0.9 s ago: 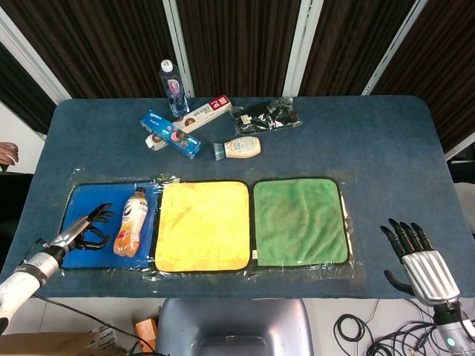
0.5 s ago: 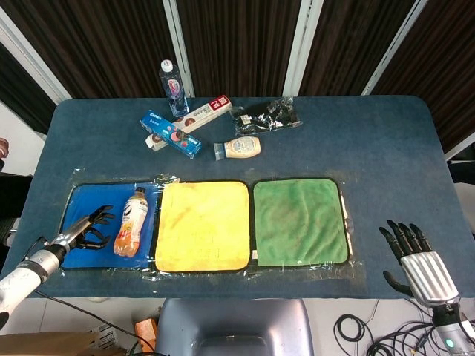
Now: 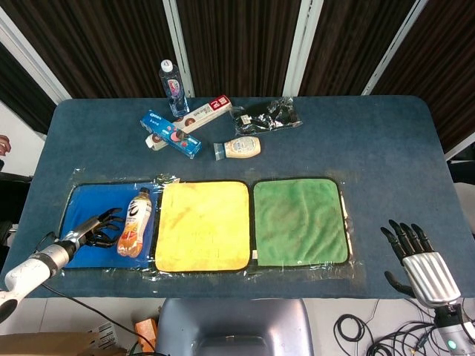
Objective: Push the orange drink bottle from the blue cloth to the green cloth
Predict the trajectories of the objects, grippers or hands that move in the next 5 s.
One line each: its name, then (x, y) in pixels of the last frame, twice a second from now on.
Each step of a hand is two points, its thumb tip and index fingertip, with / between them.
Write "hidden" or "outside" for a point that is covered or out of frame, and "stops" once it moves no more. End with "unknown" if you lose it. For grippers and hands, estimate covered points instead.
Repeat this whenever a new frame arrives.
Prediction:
orange drink bottle: (135, 225) (151, 227) (167, 229) (175, 231) (191, 231) (200, 230) (209, 229) (215, 229) (226, 228) (238, 229) (252, 230)
left robot hand: (118, 237)/(121, 209) (134, 232)/(135, 211) (146, 235)/(148, 214) (157, 243)/(157, 222) (165, 260)/(177, 225) (177, 257)/(186, 222) (186, 254)/(194, 222) (194, 251)/(202, 220) (206, 248)/(213, 217) (219, 247)/(225, 216) (233, 244)/(239, 213)

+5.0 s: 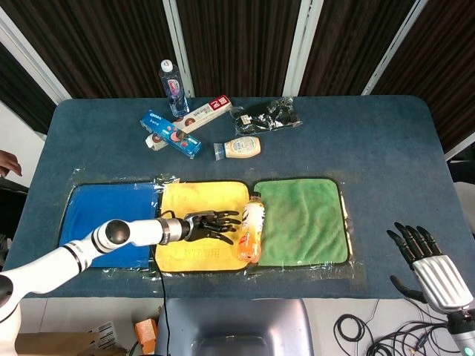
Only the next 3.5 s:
orange drink bottle: (252, 230) (264, 232) (276, 235) (285, 236) (290, 237) (295, 237) stops
left robot hand: (233, 244)/(239, 213) (245, 250)/(250, 220) (256, 259)/(262, 227) (266, 265)/(271, 233) (274, 266)/(278, 234) (282, 266)/(288, 235) (272, 252)/(277, 221) (209, 204)/(211, 172)
right robot hand: (391, 277)/(387, 231) (393, 277)/(390, 231) (394, 277)/(392, 230) (396, 277)/(393, 230) (397, 277)/(395, 231) (400, 277)/(398, 231) stops

